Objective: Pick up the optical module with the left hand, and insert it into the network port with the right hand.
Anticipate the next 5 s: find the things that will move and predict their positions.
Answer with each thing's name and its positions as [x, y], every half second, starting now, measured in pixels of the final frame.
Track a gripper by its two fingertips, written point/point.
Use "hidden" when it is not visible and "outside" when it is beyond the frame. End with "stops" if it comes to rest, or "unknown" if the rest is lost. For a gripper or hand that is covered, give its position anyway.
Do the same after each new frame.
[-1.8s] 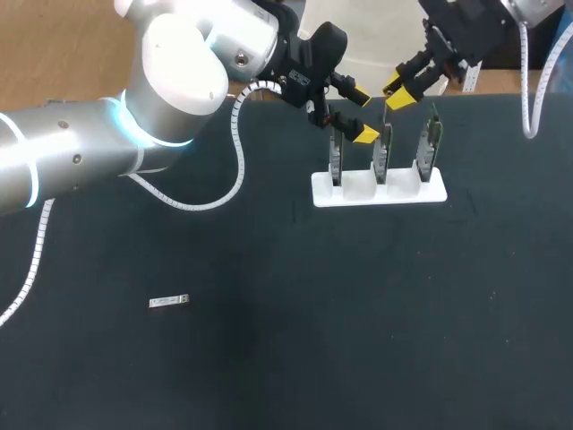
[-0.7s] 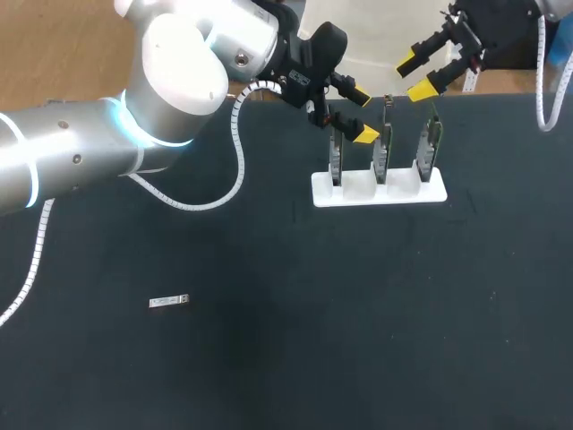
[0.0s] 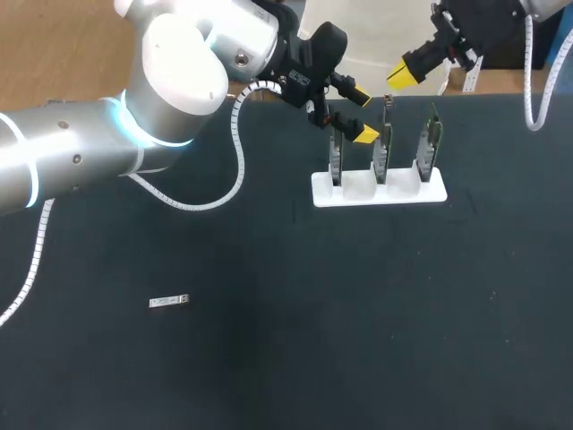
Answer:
silver optical module: [387, 109] [387, 109] [388, 113] [388, 119] [387, 123] stops
robot's right gripper: [390, 84]/[390, 83] [385, 87]/[385, 86] [385, 93]/[385, 93] [385, 103]/[385, 103] [383, 107]/[383, 107] [383, 112]/[383, 111] [384, 113]/[384, 113] [386, 107]/[386, 107] [420, 89]/[420, 89] [456, 98]/[456, 98] [459, 103]/[459, 102]

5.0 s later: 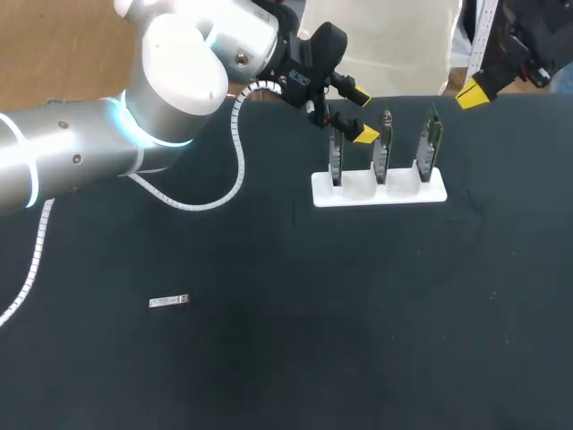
robot's left gripper: [367, 102]/[374, 135] [367, 102]/[374, 135] [368, 89]/[375, 124] [348, 33]/[353, 76] [254, 52]/[265, 98] [177, 114]/[190, 163] [137, 184]/[150, 235] [137, 234]/[142, 287] [151, 254]/[154, 304] [153, 270]/[156, 320] [148, 282]/[152, 331]
robot's right gripper: [459, 103]/[459, 102] [461, 108]/[454, 96] [466, 117]/[449, 90] stops

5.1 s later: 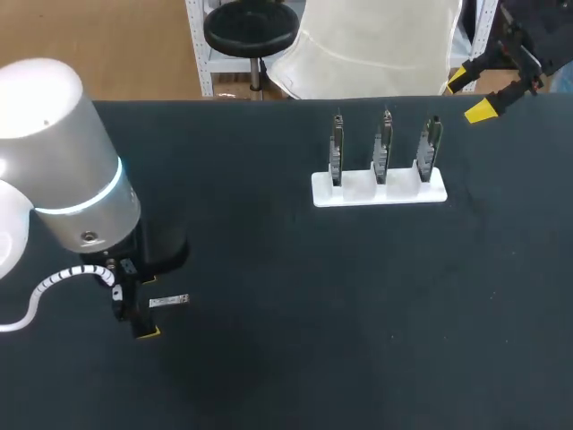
silver optical module: [169, 301] [169, 301] [169, 301] [169, 301] [170, 301] [188, 238] [207, 175] [225, 112] [285, 69] [340, 46] [383, 46]
robot's left gripper: [149, 282]/[153, 331] [155, 283]/[158, 332] [158, 287]/[160, 335] [154, 290]/[156, 338] [157, 299]/[158, 321] [161, 296]/[161, 303] [182, 228]/[184, 234] [213, 125]/[216, 131] [272, 73]/[275, 78] [333, 56]/[335, 62] [379, 59]/[380, 64]

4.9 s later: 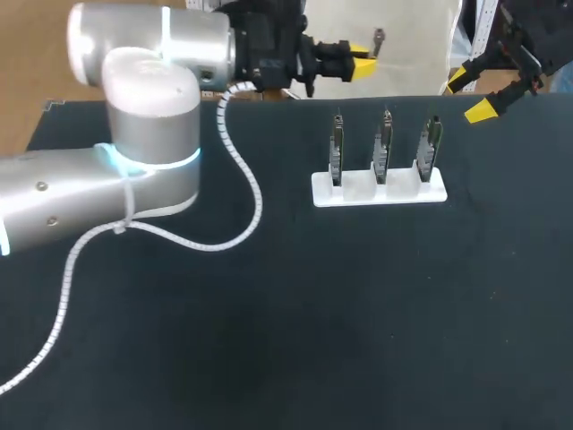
silver optical module: [377, 46] [406, 49] [427, 58] [437, 65] [445, 75] stops
robot's left gripper: [370, 58]/[372, 64] [401, 63]/[403, 68] [425, 70]/[426, 74] [432, 79]/[434, 83] [442, 91]/[443, 95] stops
robot's right gripper: [466, 117]/[449, 90] [466, 117]/[449, 90] [466, 117]/[449, 90] [466, 117]/[449, 90] [466, 117]/[449, 90] [466, 117]/[449, 90] [466, 117]/[449, 90] [465, 109]/[450, 81] [462, 91]/[448, 61] [453, 85]/[437, 54] [449, 87]/[433, 57]

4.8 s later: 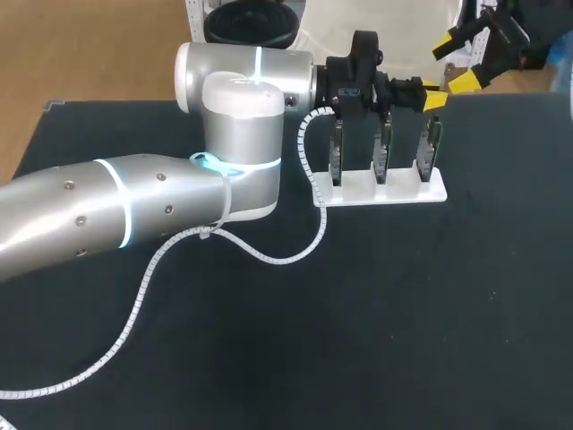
silver optical module: [446, 79] [444, 80] [442, 81] [442, 81] [441, 82] [441, 82] [440, 83] [440, 83] [441, 83] [441, 86] [439, 95]
robot's left gripper: [442, 93]/[444, 97] [442, 93]/[444, 97] [441, 93]/[442, 97] [440, 89]/[445, 102] [435, 81]/[447, 112] [422, 87]/[434, 121] [421, 91]/[435, 124] [420, 95]/[434, 127] stops
robot's right gripper: [450, 87]/[433, 57] [448, 85]/[434, 60] [442, 76]/[439, 72] [440, 77]/[438, 72] [441, 77]/[439, 72] [442, 77]/[439, 73] [440, 78]/[438, 73] [440, 78]/[437, 73] [440, 78]/[438, 73] [442, 82]/[439, 77] [439, 90]/[436, 85]

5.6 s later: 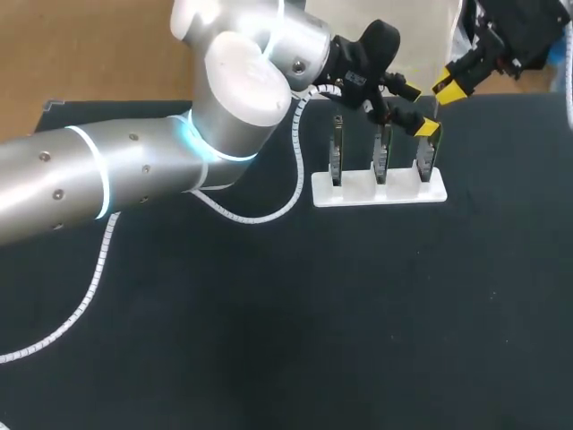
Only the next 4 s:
robot's right gripper: [437, 98]/[434, 94] [437, 101]/[435, 96] [437, 104]/[435, 99] [443, 107]/[433, 88] [465, 104]/[447, 74] [463, 81]/[454, 66] [444, 80]/[444, 80] [438, 85]/[438, 85] [434, 88]/[434, 87]

